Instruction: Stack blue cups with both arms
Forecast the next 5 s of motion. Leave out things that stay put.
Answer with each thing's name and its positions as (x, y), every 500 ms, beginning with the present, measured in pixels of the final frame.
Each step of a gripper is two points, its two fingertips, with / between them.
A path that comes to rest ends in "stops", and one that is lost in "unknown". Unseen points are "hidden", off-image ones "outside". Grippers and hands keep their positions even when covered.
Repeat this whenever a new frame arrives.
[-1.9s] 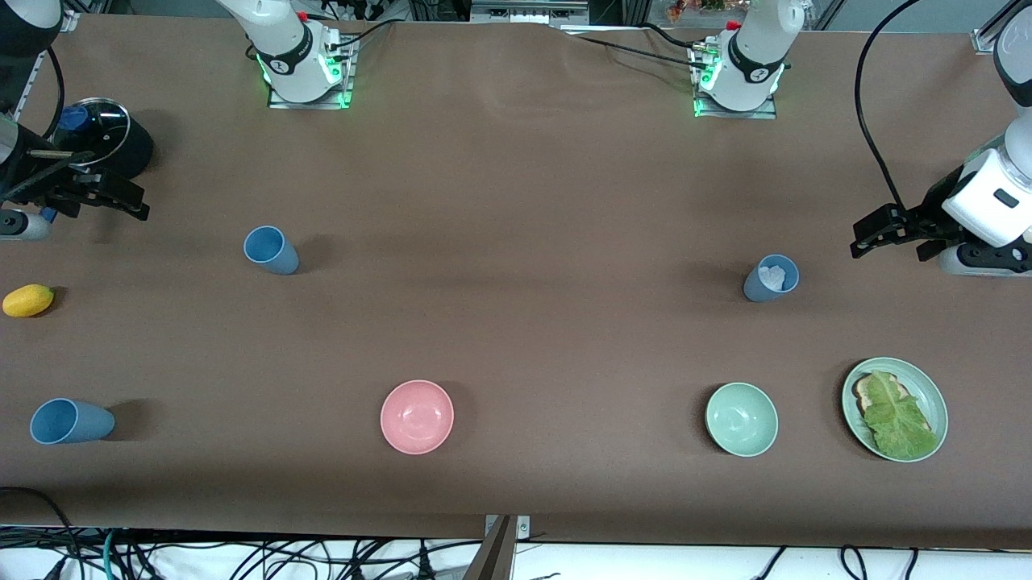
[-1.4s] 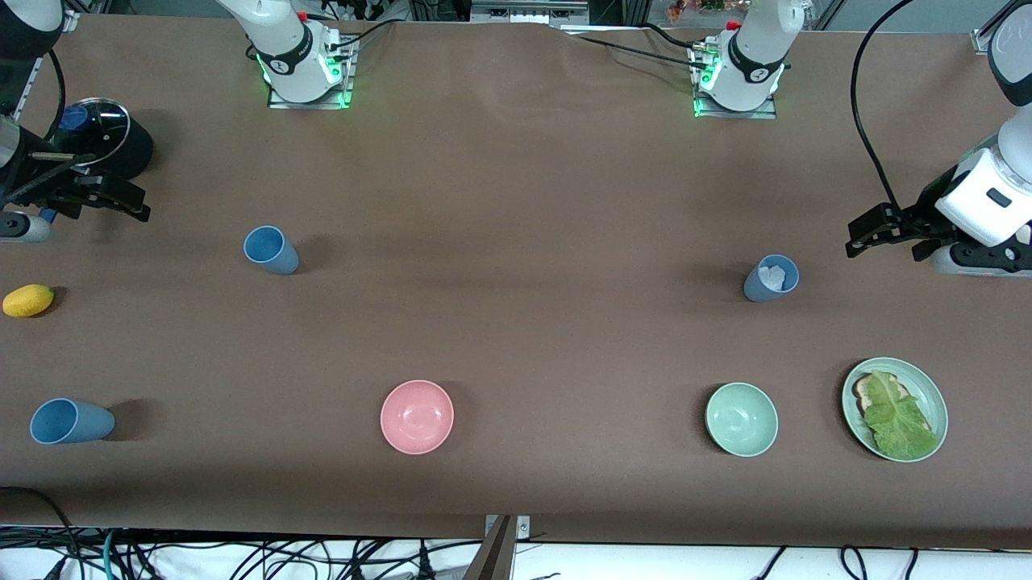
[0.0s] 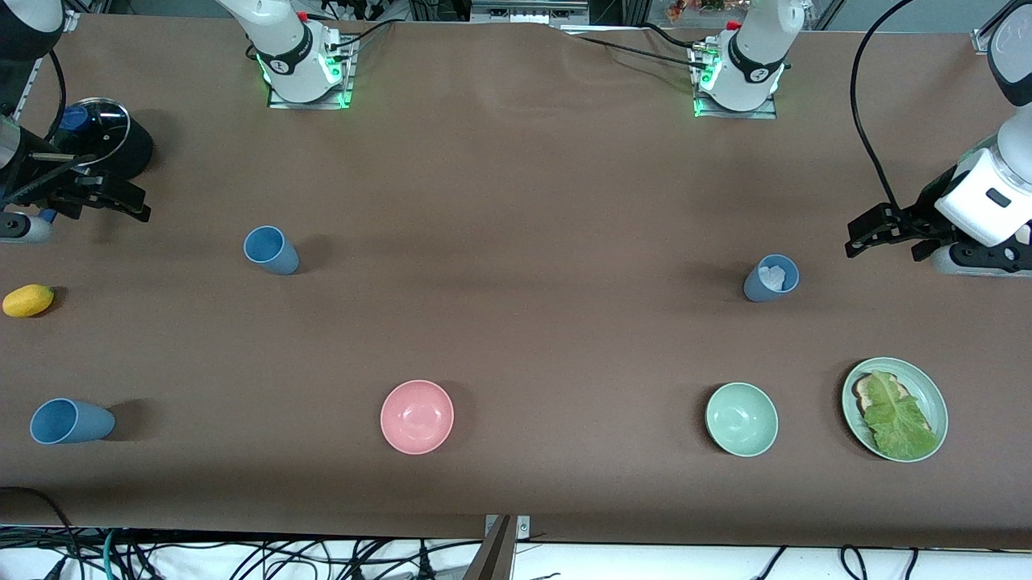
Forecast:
blue cup with white contents: (771, 279) (771, 279) (771, 279) (771, 279) (771, 279) (771, 279) (771, 279) (771, 278) (752, 273) (680, 266) (609, 259)
robot's left gripper: (850, 251)/(911, 254) (850, 251)/(911, 254) (847, 257)/(907, 260) (860, 264)/(917, 264) (845, 288)/(900, 288) (814, 305)/(862, 307) (792, 280)/(837, 283) (783, 274)/(808, 277) (792, 277)/(792, 278) (763, 273)/(764, 274) (631, 253)/(631, 253)
robot's right gripper: (82, 213)/(145, 216) (82, 213)/(145, 216) (81, 213)/(144, 216) (80, 212)/(143, 216) (101, 223)/(161, 225) (146, 242)/(197, 245) (190, 236)/(235, 238) (201, 237)/(245, 240) (211, 240)/(254, 242) (221, 242)/(260, 243) (245, 243)/(252, 243)

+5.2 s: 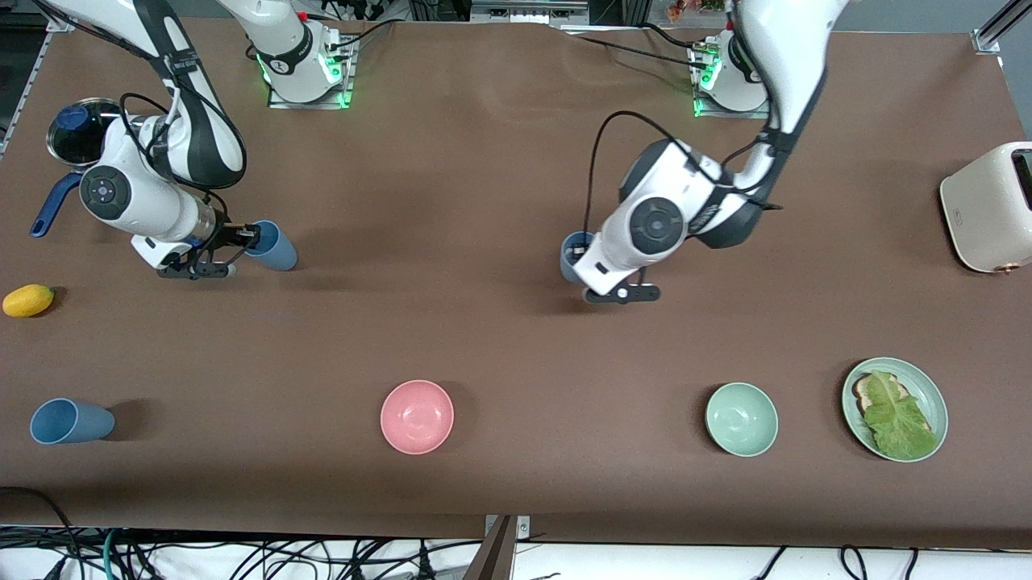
empty blue cup: (271, 245) (259, 249) (266, 251) (334, 250) (431, 248) (501, 246) (529, 243) (557, 241) (564, 242) stops
robot's left gripper: (597, 254)/(598, 254) (573, 262)/(583, 262) (587, 261)/(633, 258) (679, 261)/(738, 265) (785, 272)/(848, 278) (810, 257)/(875, 263) (848, 228)/(913, 231) (840, 226)/(906, 231) stops
robot's right gripper: (246, 244)/(249, 244) (234, 248)/(236, 248) (233, 250)/(236, 250) (294, 248)/(298, 249) (409, 238)/(412, 239) (493, 237)/(496, 238) (526, 232)/(529, 233) (542, 233)/(545, 234) stops

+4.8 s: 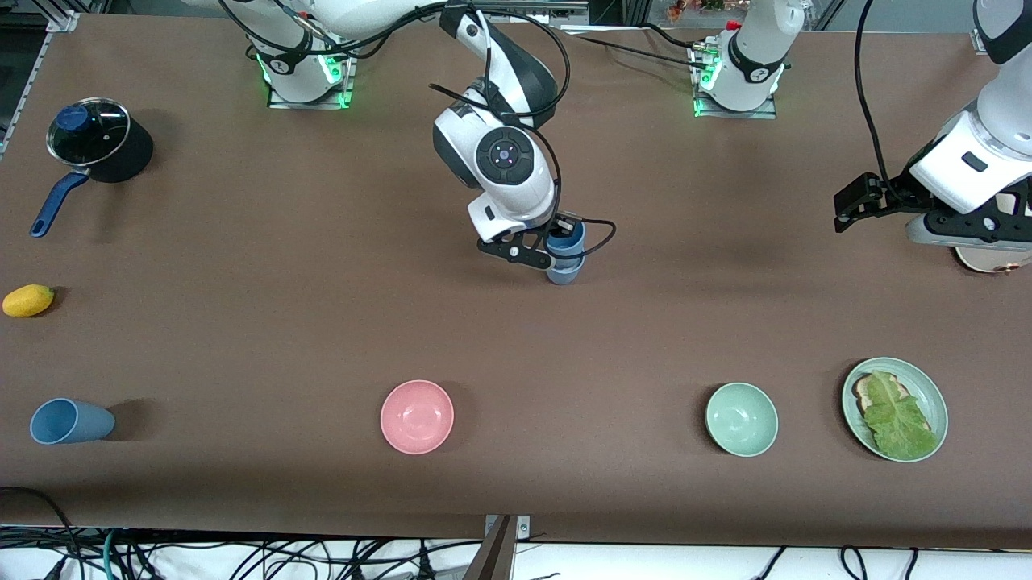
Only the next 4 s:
robot's right gripper: (542, 232)/(545, 233) (532, 228)/(560, 236) (489, 238)/(535, 252) (366, 252)/(417, 262) (244, 261)/(295, 273) (136, 227)/(192, 238) (81, 163)/(142, 177) (77, 194)/(138, 208) (76, 196)/(138, 208)

